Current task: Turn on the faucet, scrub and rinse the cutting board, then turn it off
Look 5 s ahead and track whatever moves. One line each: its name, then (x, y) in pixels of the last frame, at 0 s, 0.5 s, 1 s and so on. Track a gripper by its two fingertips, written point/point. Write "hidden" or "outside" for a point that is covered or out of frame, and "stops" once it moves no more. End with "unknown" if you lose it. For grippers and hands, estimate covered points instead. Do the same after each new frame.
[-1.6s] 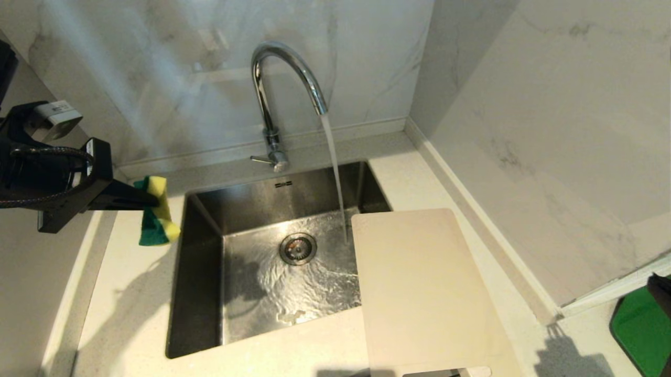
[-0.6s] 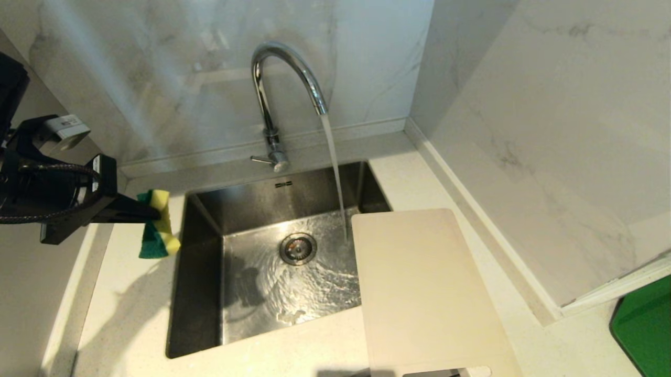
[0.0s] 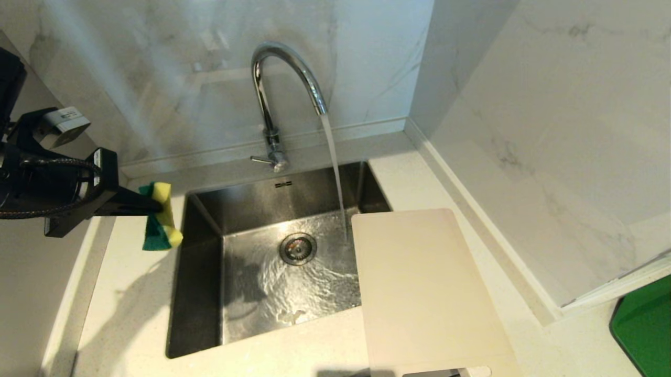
green and yellow sponge: (159, 217) (149, 228) (139, 240) (128, 260) (116, 300) (108, 333) (115, 338) (126, 331) stops
robot's left gripper: (155, 212)/(156, 212) (155, 213)/(156, 212) (148, 226)/(149, 226) (124, 251)/(125, 250) (114, 296)/(116, 296) (104, 328)/(106, 328) (118, 333)/(119, 332) (124, 325)/(125, 325) stops

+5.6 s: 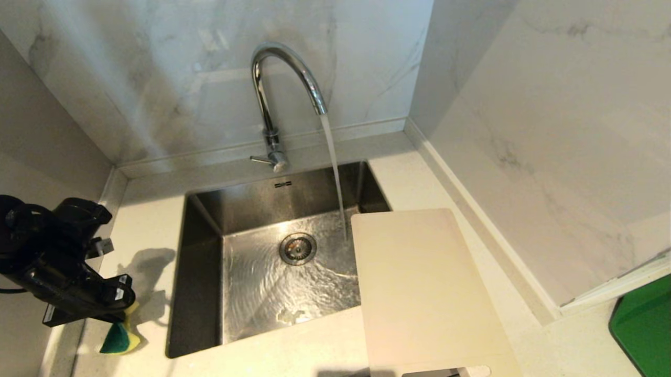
robot's left gripper: (118, 321)/(119, 320) (117, 323)/(118, 323) (121, 329)/(122, 329) (100, 330)/(133, 321) (90, 317)/(133, 304) (139, 259)/(140, 258) (194, 186)/(195, 186) (241, 154)/(241, 153) (252, 157)/(253, 156) stops

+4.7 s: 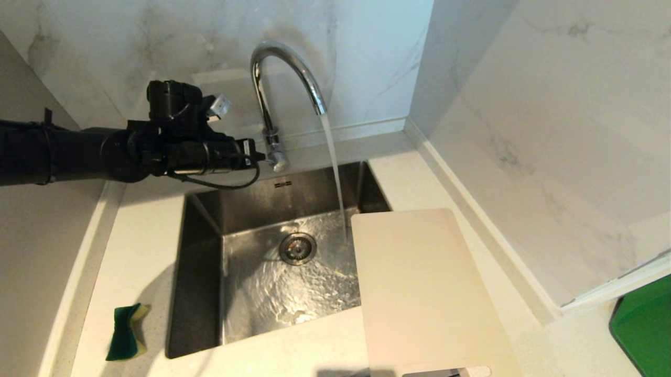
robot's left gripper: (260, 158)/(261, 158) (257, 154)/(258, 154) (269, 152)/(270, 152) (276, 155)/(277, 155) (275, 156)/(275, 156) (272, 155)/(273, 155) (258, 151)/(259, 151) (251, 155)/(252, 155) (257, 155)/(257, 155) (266, 131)/(267, 130) (222, 97)/(223, 97)

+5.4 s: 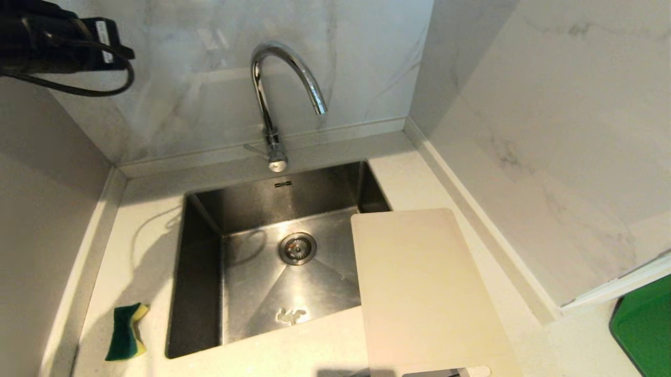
robot's left gripper: (130, 58)/(131, 58) outside outside outside outside outside outside outside outside outside outside

